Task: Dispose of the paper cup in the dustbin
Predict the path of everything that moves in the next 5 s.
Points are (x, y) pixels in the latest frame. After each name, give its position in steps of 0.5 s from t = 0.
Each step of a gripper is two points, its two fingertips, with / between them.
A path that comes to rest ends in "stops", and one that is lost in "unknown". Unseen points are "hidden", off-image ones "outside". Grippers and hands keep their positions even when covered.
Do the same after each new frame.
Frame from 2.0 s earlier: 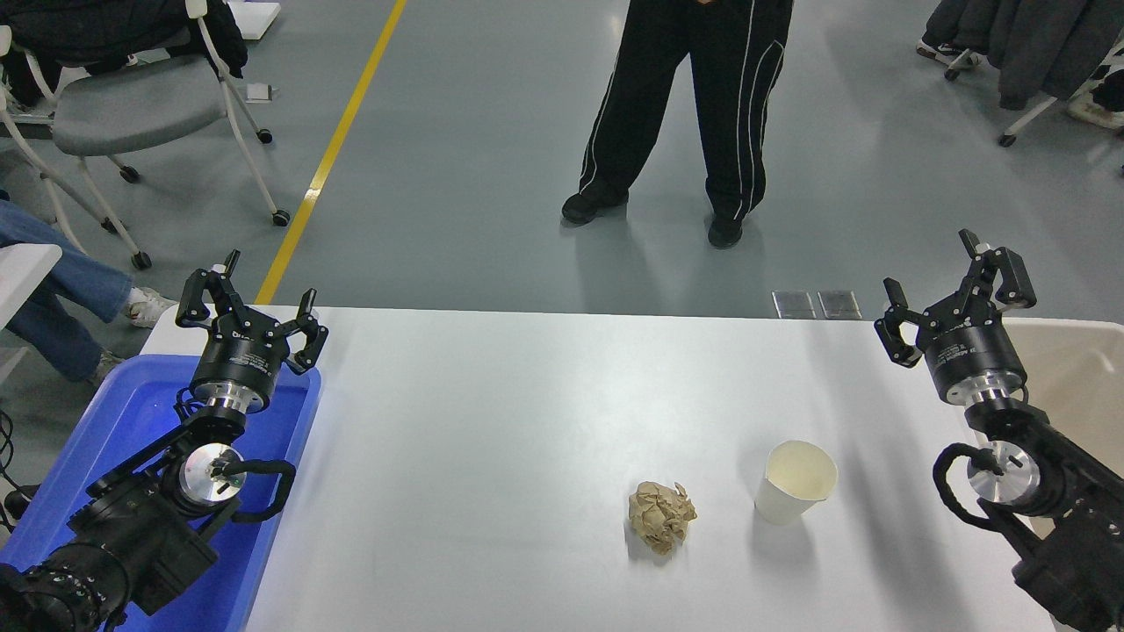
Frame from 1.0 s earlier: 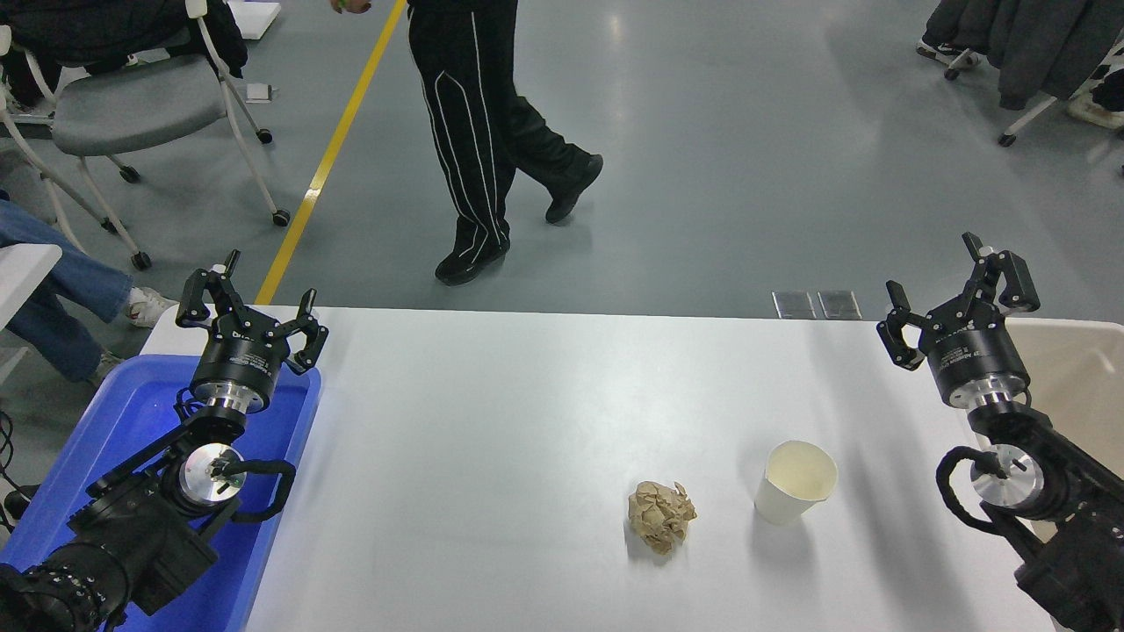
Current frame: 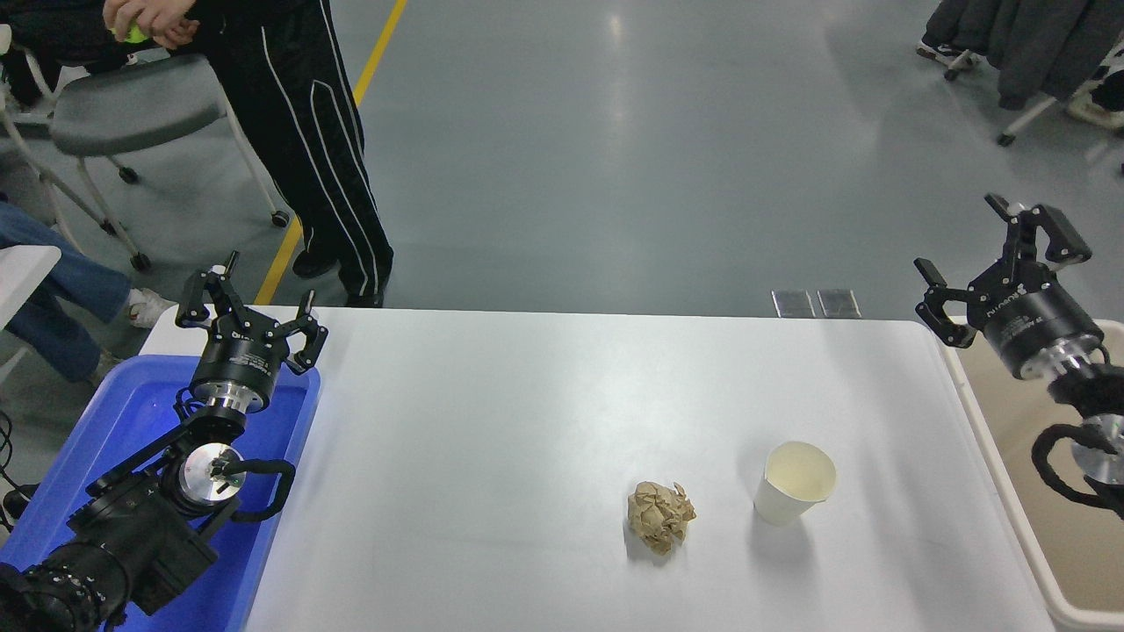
white paper cup: (794, 481) (794, 481) (794, 481) (794, 481) (794, 481) (794, 481) (794, 481) (798, 468) (822, 420) (859, 341) (869, 309)
robot's right gripper: (996, 189)/(927, 249) (930, 166)/(900, 242) (848, 221)/(870, 272) (778, 359)/(827, 358) (768, 447)/(818, 426) (792, 473)/(833, 455) (801, 467)/(801, 467) (806, 461)/(806, 461) (831, 408)/(831, 408) (864, 326)/(864, 326) (877, 294)/(877, 294)

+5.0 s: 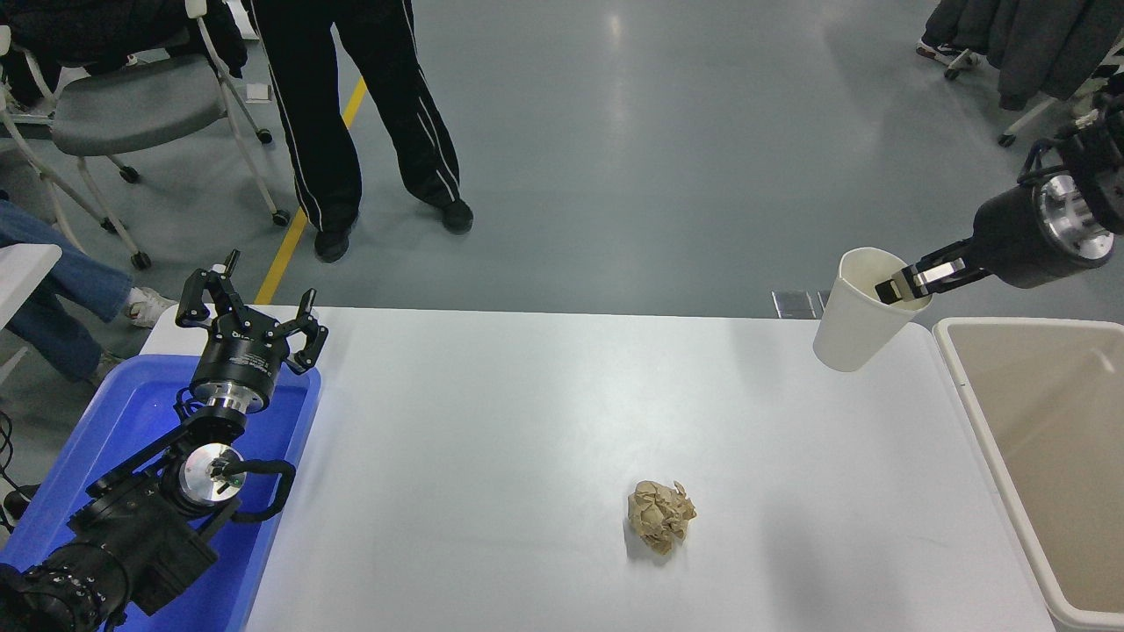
white paper cup: (868, 309) (942, 311) (1030, 312) (1086, 343) (1100, 404) (1084, 461) (1033, 523) hidden hidden hidden hidden
robot's right gripper: (875, 295)/(875, 295) (955, 301)/(955, 301) (1058, 302)/(1058, 302) outside outside outside outside (1112, 410)/outside (1062, 410)/outside (1060, 300)/(1088, 357) (1079, 192)/(1042, 257)

